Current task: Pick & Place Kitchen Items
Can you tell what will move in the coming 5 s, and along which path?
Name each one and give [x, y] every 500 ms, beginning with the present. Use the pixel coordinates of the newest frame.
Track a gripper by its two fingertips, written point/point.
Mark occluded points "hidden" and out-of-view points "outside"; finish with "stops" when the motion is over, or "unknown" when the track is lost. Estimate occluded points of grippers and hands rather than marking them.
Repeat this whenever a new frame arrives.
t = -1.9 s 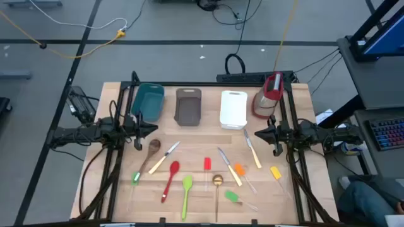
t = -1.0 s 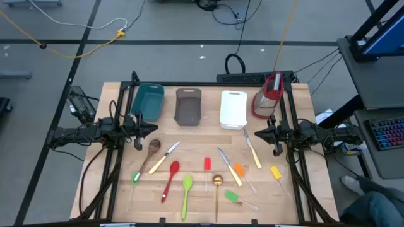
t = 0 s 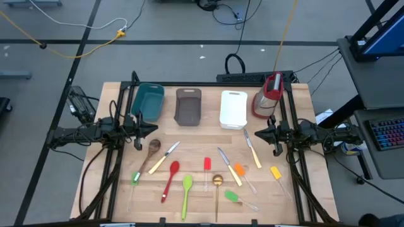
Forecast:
robot's left gripper: [158, 127]/[158, 128] [158, 127]/[158, 128] [158, 127]/[158, 128] [158, 127]/[158, 128] [158, 127]/[158, 128] [158, 127]/[158, 128] [158, 127]/[158, 128] [158, 127]/[158, 128] [158, 127]/[158, 128] [158, 126]/[158, 127] [157, 118]/[158, 121]

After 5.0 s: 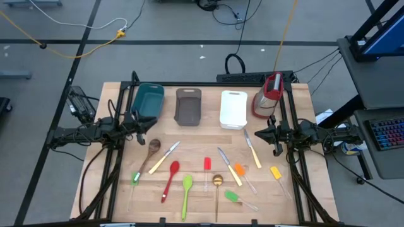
brown wooden spoon: [147, 159] [147, 159] [147, 159] [147, 159] [147, 159] [147, 159] [147, 159] [149, 154] [154, 137] [156, 114] [150, 109]
robot's left gripper: [157, 118]/[158, 121] [154, 112]/[156, 120] [163, 117]/[164, 126] [167, 128]/[169, 136] [154, 149]/[158, 155] [146, 158]/[151, 163] [142, 158]/[147, 163] [144, 158]/[145, 159] [153, 142]/[153, 142] [156, 114]/[156, 114] [147, 108]/[147, 108]
robot's right gripper: [254, 135]/[254, 135] [254, 135]/[254, 135] [254, 135]/[254, 135] [256, 133]/[256, 133] [256, 132]/[255, 131] [253, 132]/[253, 127] stops

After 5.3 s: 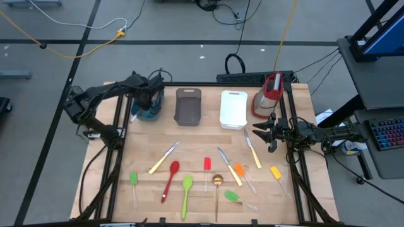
red spoon: [170, 180] [170, 180] [170, 180] [170, 180] [170, 180] [170, 180] [170, 178] [169, 176] [168, 173] [162, 157] [153, 139]
robot's left gripper: [142, 108]/[144, 109] [142, 108]/[144, 110] [142, 106]/[144, 107] [151, 113]/[153, 115] [163, 145]/[165, 147] [167, 175]/[169, 178] [170, 179]/[172, 181] [169, 175]/[171, 178] [169, 173]/[169, 173] [165, 160]/[165, 160] [152, 134]/[152, 134]
robot's right gripper: [252, 132]/[253, 127] [252, 132]/[253, 127] [258, 125]/[259, 120] [257, 125]/[256, 120] [251, 136]/[249, 131] [248, 138]/[247, 133] [247, 132]/[247, 126] [245, 133]/[245, 127] stops

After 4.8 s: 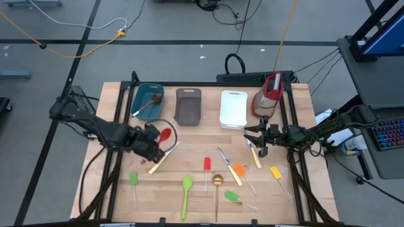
red spoon: [157, 145] [147, 129] [143, 116] [145, 110] [147, 105] [149, 103] stops
robot's left gripper: [158, 144]/[158, 144] [147, 126]/[147, 126] [143, 115]/[144, 116] [147, 107]/[147, 107] [147, 105]/[147, 105] [150, 102]/[151, 104] [150, 102]/[152, 105] [155, 101]/[158, 104] [162, 113]/[165, 116] [165, 137]/[167, 140] [182, 176]/[184, 179]
robot's right gripper: [244, 134]/[245, 128] [244, 134]/[245, 128] [244, 134]/[245, 128] [244, 123]/[246, 118] [244, 121]/[246, 116] [244, 121]/[245, 117] [242, 127]/[244, 120] [237, 134]/[237, 126] [218, 156]/[216, 147] [216, 167]/[214, 157] [218, 170]/[215, 160]

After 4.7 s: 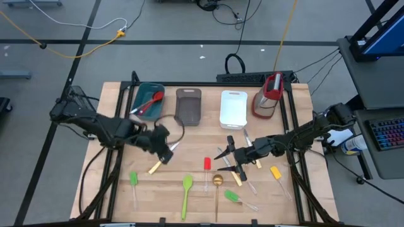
lime green spoon: [186, 196] [186, 196] [186, 196] [186, 196] [186, 196] [185, 196] [184, 195] [178, 184] [164, 152] [158, 121] [155, 113]
robot's left gripper: [168, 149]/[171, 152] [185, 184]/[187, 187] [187, 180]/[191, 183] [183, 191]/[187, 194] [184, 189]/[188, 191] [182, 190]/[186, 193] [183, 187]/[185, 190] [180, 181]/[181, 181] [163, 144]/[164, 144] [158, 118]/[159, 119] [153, 103]/[153, 104]
robot's right gripper: [217, 169]/[214, 160] [219, 173]/[216, 163] [222, 176]/[219, 167] [225, 173]/[222, 164] stops

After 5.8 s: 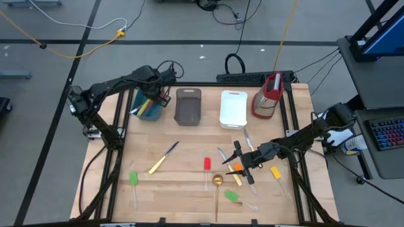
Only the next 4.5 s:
robot's left gripper: [150, 97]/[150, 97] [151, 100]/[152, 101] [152, 97]/[153, 98] [152, 98]/[153, 98] [152, 97]/[154, 98] [152, 97]/[154, 98] [156, 101]/[159, 102] [161, 100]/[163, 102] [168, 116]/[170, 118] [170, 129]/[172, 131]
robot's right gripper: [225, 173]/[222, 164] [225, 173]/[222, 164] [225, 173]/[222, 164] [225, 173]/[222, 164] [225, 173]/[222, 164] [225, 174]/[222, 164] [225, 174]/[222, 164] [226, 174]/[223, 165] [226, 174]/[222, 165] [219, 194]/[214, 186]

